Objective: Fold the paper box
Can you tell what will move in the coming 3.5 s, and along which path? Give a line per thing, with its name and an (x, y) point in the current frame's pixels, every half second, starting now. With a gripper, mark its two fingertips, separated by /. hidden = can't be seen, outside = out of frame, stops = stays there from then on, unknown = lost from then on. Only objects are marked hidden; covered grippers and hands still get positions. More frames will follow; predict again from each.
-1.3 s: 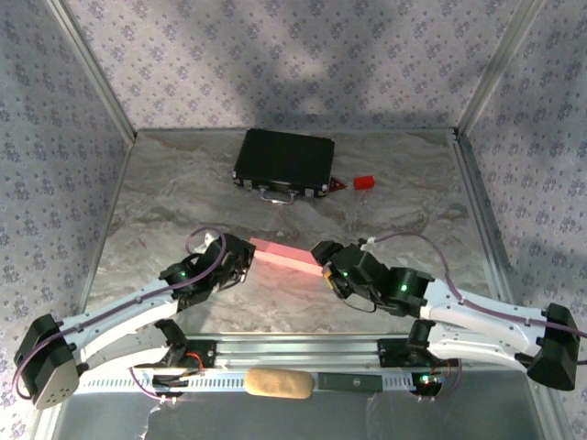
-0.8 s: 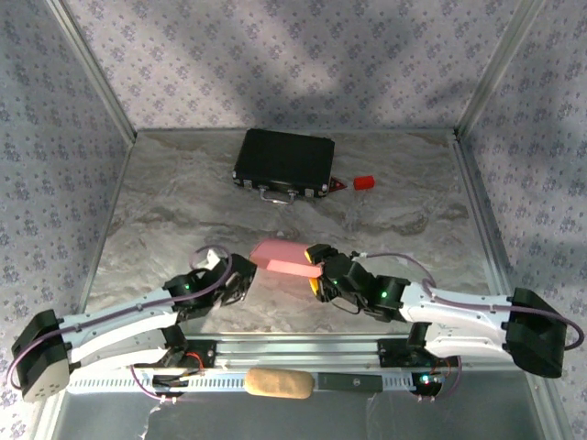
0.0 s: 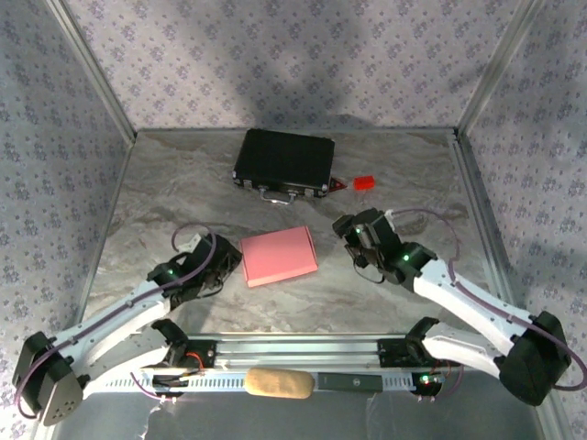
pink paper box: (279, 256) (279, 256) (295, 250) stops
robot's left gripper: (226, 268)/(236, 255) (240, 262)/(252, 254) (260, 253)/(270, 247) (207, 219)/(233, 205) (157, 241)/(191, 233) (163, 223)/(195, 219) (160, 212)/(191, 207) (160, 213)/(192, 208)
robot's right gripper: (337, 227)/(349, 244) (318, 251)/(336, 256) (319, 244)/(336, 249) (386, 217)/(408, 227) (419, 237)/(453, 250) (407, 223)/(439, 233) (399, 217)/(430, 222) (396, 207)/(427, 210)

